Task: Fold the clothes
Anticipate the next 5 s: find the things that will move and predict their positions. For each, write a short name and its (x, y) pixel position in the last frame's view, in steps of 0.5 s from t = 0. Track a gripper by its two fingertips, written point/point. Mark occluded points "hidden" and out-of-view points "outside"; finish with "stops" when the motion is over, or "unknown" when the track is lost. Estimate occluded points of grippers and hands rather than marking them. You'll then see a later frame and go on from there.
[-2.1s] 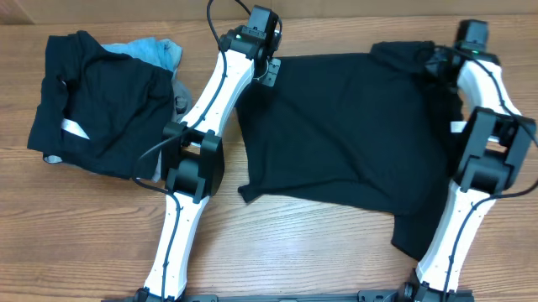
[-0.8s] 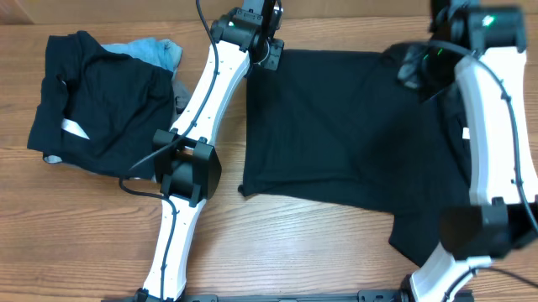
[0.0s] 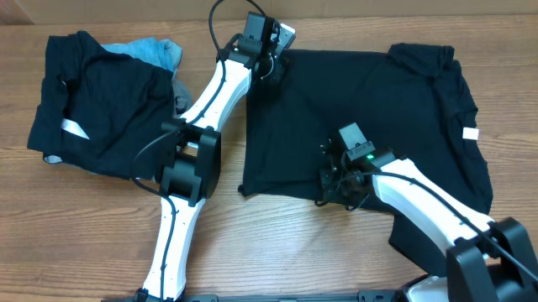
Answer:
black T-shirt: (370, 134) (370, 134) (370, 134) (370, 134) (368, 138) (368, 138) (367, 138) (366, 138) (363, 139) (352, 139) (347, 139)
robot's left gripper: (280, 66)/(280, 66) (280, 69)/(280, 69) (281, 66)/(281, 66) (281, 66)/(281, 66) (281, 66)/(281, 66) (271, 51)/(271, 51) (303, 64)/(303, 65) (301, 77)/(301, 77) (285, 78)/(285, 78) (253, 77)/(253, 77) (250, 55)/(250, 55)
robot's right gripper: (326, 194)/(326, 194) (298, 192)/(298, 192) (284, 196)/(284, 196) (283, 191)/(283, 191) (287, 221)/(287, 221) (303, 151)/(303, 151) (341, 149)/(341, 149) (349, 154)/(350, 154) (320, 148)/(320, 148) (298, 158)/(299, 158) (378, 104)/(388, 107)

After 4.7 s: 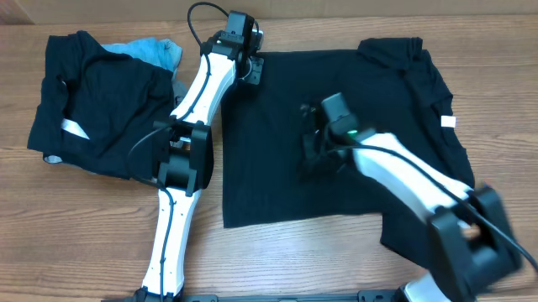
black T-shirt: (347, 139) (347, 139) (347, 139) (347, 139) (348, 142) (350, 147) (351, 152) stops
robot's left gripper: (249, 75)/(249, 75) (257, 49)/(257, 49) (262, 52)/(262, 52) (262, 52)/(262, 52) (262, 52)/(262, 52) (261, 39)/(261, 39) (259, 41)/(261, 42) (249, 66)/(258, 69) (234, 92)/(247, 95) (223, 98)/(242, 98) (226, 100)/(242, 99)
robot's right gripper: (311, 147)/(311, 147) (393, 85)/(408, 93) (410, 44)/(426, 56) (409, 57)/(411, 58) (420, 60)/(420, 60) (434, 92)/(434, 92) (450, 106)/(450, 107) (449, 106)/(449, 106) (451, 102)/(451, 103) stops

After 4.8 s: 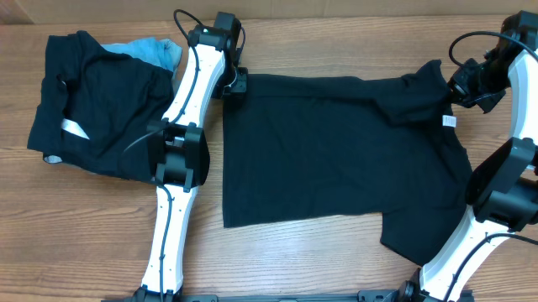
robot's left gripper: (227, 98)/(242, 98) (222, 99)/(239, 99) (237, 93)/(252, 94) (224, 91)/(237, 90) (229, 95)/(238, 95) (233, 96)/(233, 96) (229, 90)/(229, 90) (227, 92)/(228, 92) (236, 100)/(236, 100) (255, 106)/(256, 106) (232, 127)/(232, 127)
robot's right gripper: (451, 100)/(451, 100) (451, 100)/(451, 100) (451, 100)/(451, 100) (451, 100)/(451, 100) (451, 99)/(451, 100) (451, 100)/(451, 100) (453, 100)/(453, 100) (453, 100)/(454, 100) (456, 102)/(456, 102) (461, 102)/(461, 103) (462, 102)/(462, 102)

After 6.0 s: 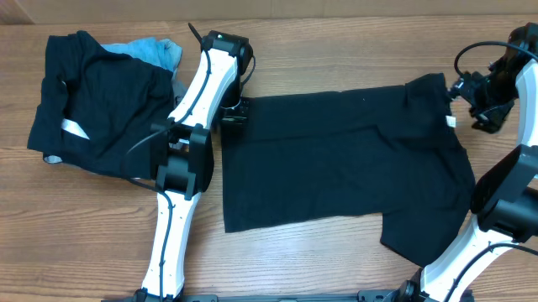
black T-shirt: (354, 160) (354, 160) (354, 160) (354, 160) (354, 160) (354, 160) (354, 160) (354, 160) (354, 160) (355, 148) (355, 147)
robot's left gripper: (219, 134)/(237, 135) (204, 96)/(229, 96) (212, 99)/(230, 101) (209, 140)/(230, 142) (220, 136)/(256, 141) (229, 130)/(266, 140) (216, 160)/(253, 169) (242, 118)/(242, 118) (249, 108)/(249, 108) (253, 89)/(253, 89) (255, 81)/(255, 81)
robot's right gripper: (445, 103)/(472, 125) (472, 79)/(506, 108) (460, 98)/(496, 125) (441, 123)/(472, 152) (440, 132)/(471, 160) (432, 144)/(464, 174) (427, 155)/(457, 185) (405, 113)/(405, 114) (402, 117)/(402, 117) (406, 102)/(406, 102) (405, 112)/(405, 112)

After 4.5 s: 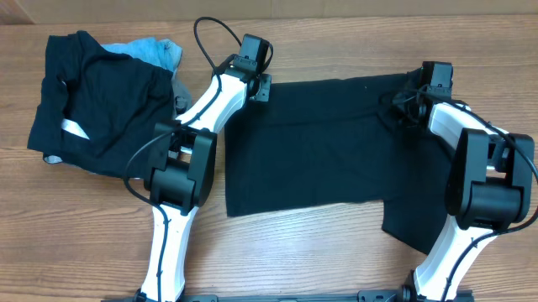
robot's left gripper: (253, 89)/(253, 89) (255, 81)/(255, 81) (254, 62)/(254, 62) (257, 81)/(257, 81) (244, 70)/(244, 70) (247, 66)/(247, 66) (245, 64)/(250, 63) (245, 63)/(250, 62) (246, 60)/(251, 60) stops
robot's right gripper: (406, 102)/(406, 102) (405, 112)/(405, 112) (428, 100)/(428, 100) (435, 135)/(435, 135) (463, 189)/(463, 189) (433, 214)/(448, 235) (438, 202)/(462, 229) (430, 215)/(432, 219) (438, 183)/(457, 204) (426, 214)/(441, 231) (424, 224)/(424, 224)

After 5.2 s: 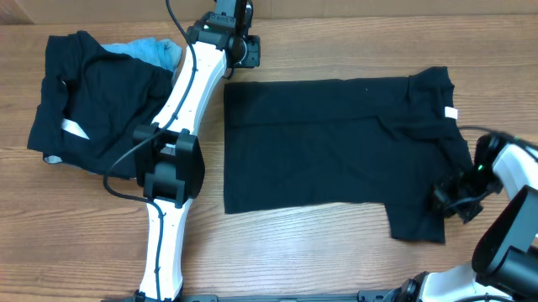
black T-shirt: (353, 144) (339, 135) (338, 133) (338, 132) (338, 132) (338, 132) (338, 132) (338, 131) (341, 128) (347, 122) (347, 121)
robot's left gripper: (245, 56)/(252, 56) (244, 77)/(250, 78) (244, 93)/(258, 94) (235, 118)/(243, 118) (246, 209)/(255, 209) (245, 228)/(271, 230) (243, 220)/(272, 218) (255, 219)/(266, 218) (232, 188)/(232, 188) (229, 149)/(229, 149) (235, 142)/(235, 142)
robot's right gripper: (431, 214)/(431, 214) (435, 160)/(435, 160) (438, 151)/(438, 151) (439, 143)/(439, 143) (441, 136)/(441, 136) (441, 136)/(441, 136) (441, 136)/(441, 136) (441, 136)/(441, 136) (441, 144)/(441, 144) (446, 145)/(446, 145) (442, 134)/(443, 135)

